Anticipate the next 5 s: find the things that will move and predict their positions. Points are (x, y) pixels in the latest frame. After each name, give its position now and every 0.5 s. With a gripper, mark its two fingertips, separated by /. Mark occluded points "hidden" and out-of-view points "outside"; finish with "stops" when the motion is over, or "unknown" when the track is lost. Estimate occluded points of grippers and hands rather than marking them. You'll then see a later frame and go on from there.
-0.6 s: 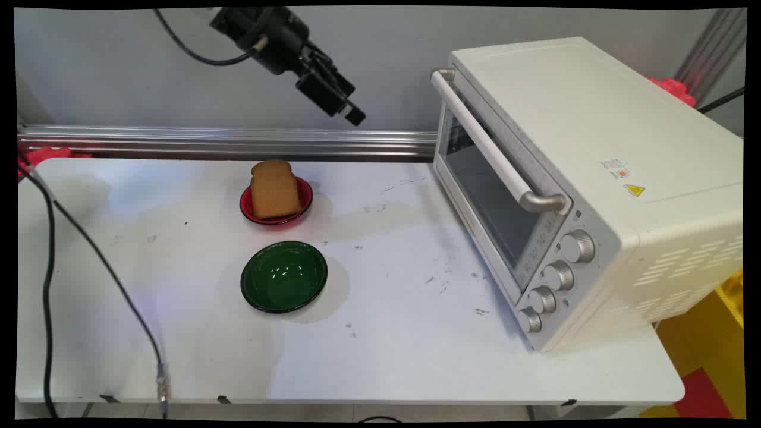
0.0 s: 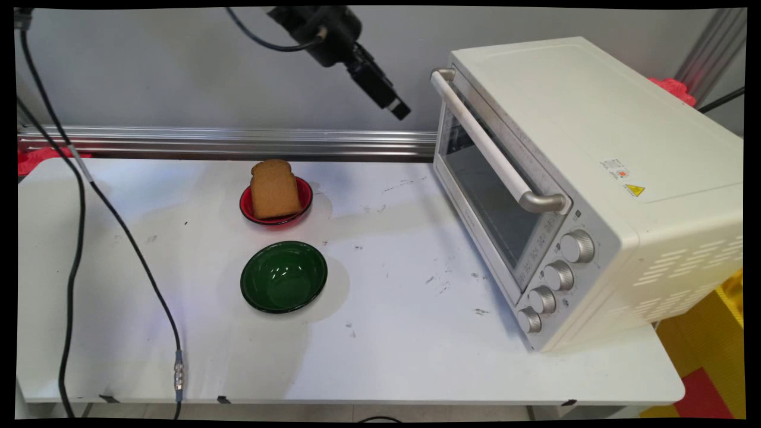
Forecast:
white oven door with glass and handle: (491, 178) (491, 178) (491, 178) (491, 178) (491, 178) (491, 178) (491, 178) (491, 178) (490, 179) (482, 182) (468, 189)
black robot gripper: (402, 117)/(408, 112) (423, 110)/(428, 105) (443, 104)/(448, 99) (463, 99)/(468, 93) (470, 105)/(474, 99) (480, 108)/(484, 102) (484, 117)/(489, 111) (487, 122)/(493, 116) (486, 127)/(492, 121) (474, 139)/(480, 133) (447, 154)/(453, 148)

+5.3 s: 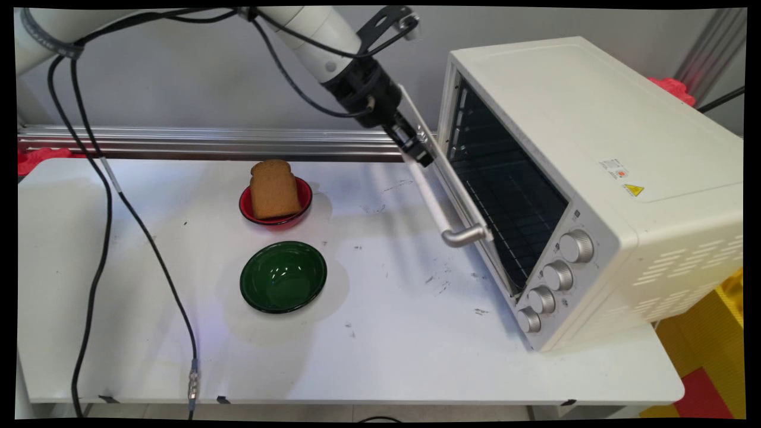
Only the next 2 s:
white oven door with glass and handle: (457, 194) (445, 201) (433, 208) (426, 214) (421, 220)
black robot gripper: (426, 165)/(432, 159) (406, 178)/(412, 172) (386, 190)/(392, 184) (378, 201)/(384, 196) (371, 210)/(377, 204)

